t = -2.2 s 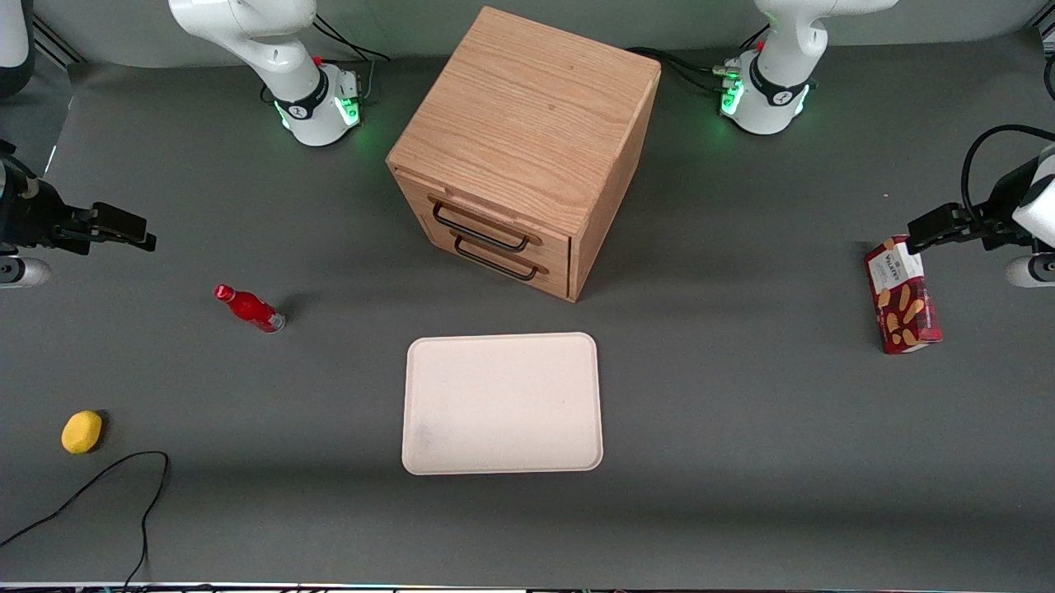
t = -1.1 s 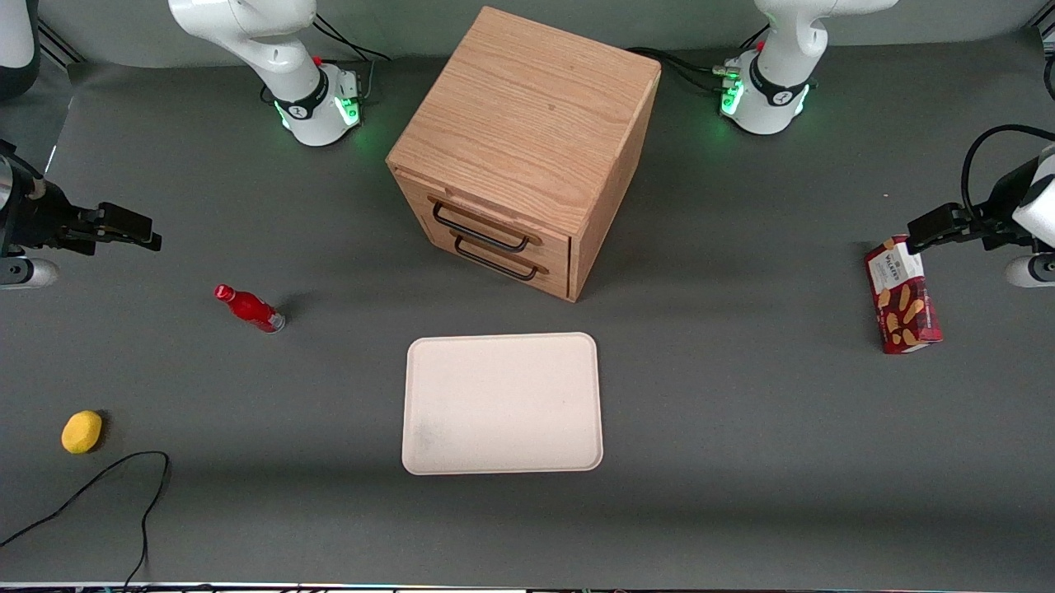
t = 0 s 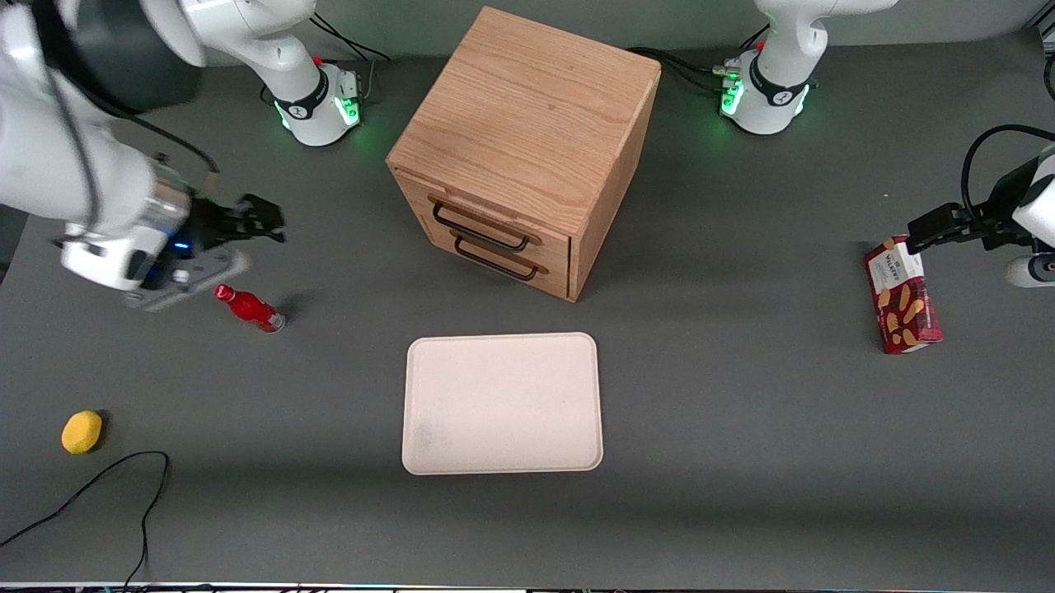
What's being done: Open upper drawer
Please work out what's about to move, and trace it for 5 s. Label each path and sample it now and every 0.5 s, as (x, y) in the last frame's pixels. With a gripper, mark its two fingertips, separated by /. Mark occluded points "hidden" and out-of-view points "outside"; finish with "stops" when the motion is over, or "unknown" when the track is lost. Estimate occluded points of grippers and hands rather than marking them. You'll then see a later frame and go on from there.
wooden upper drawer with black handle: (513, 153) (513, 153) (513, 153) (512, 155) (510, 159) (509, 161) (509, 162) (507, 164) (505, 170) (499, 180) (493, 193)
gripper: (225, 264)/(281, 238) (353, 278)/(396, 239) (417, 278)/(445, 231) (435, 277)/(457, 229) (443, 273)/(462, 224) (444, 273)/(463, 224) (443, 279)/(463, 230) (446, 292)/(466, 244) (449, 297)/(469, 250) (442, 309)/(464, 262) (438, 321)/(460, 274)

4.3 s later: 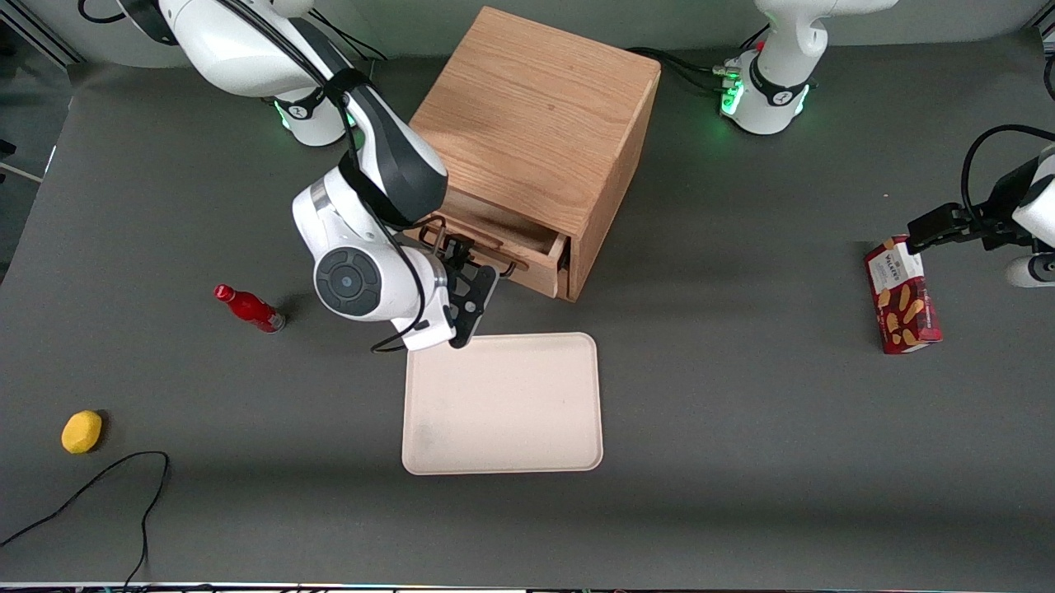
wooden upper drawer with black handle: (501, 176) (495, 189) (490, 201) (487, 206) (484, 213) (481, 220) (475, 233) (470, 242) (467, 250) (463, 258) (461, 261)
gripper: (447, 305)/(468, 258) (439, 317)/(461, 270) (429, 333)/(451, 286) (426, 340)/(447, 292) (418, 348)/(439, 299) (414, 354)/(435, 305) (402, 367)/(424, 318) (401, 376)/(423, 328) (394, 386)/(418, 338) (389, 392)/(414, 344) (385, 396)/(411, 348)

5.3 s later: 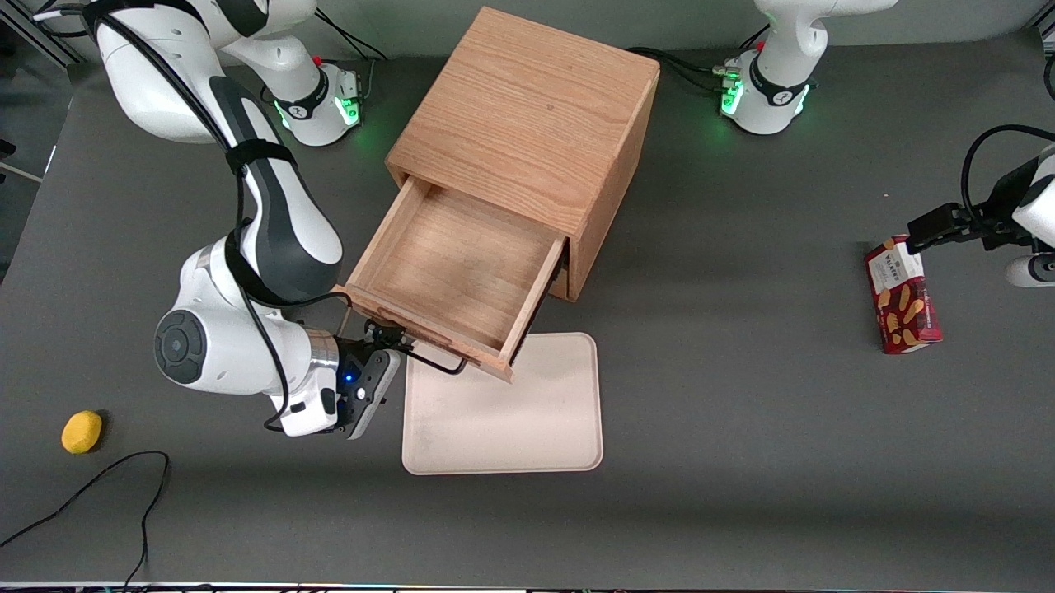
wooden upper drawer with black handle: (460, 264) (457, 272) (452, 281) (449, 289) stops
gripper: (383, 397)/(408, 349) (372, 405)/(398, 356) (358, 412)/(386, 364) (343, 420)/(372, 372) (315, 421)/(346, 371) (213, 403)/(258, 358) (119, 347)/(174, 322) (101, 289)/(158, 280) (86, 232)/(144, 233) (110, 233)/(166, 234) (117, 245)/(174, 248)

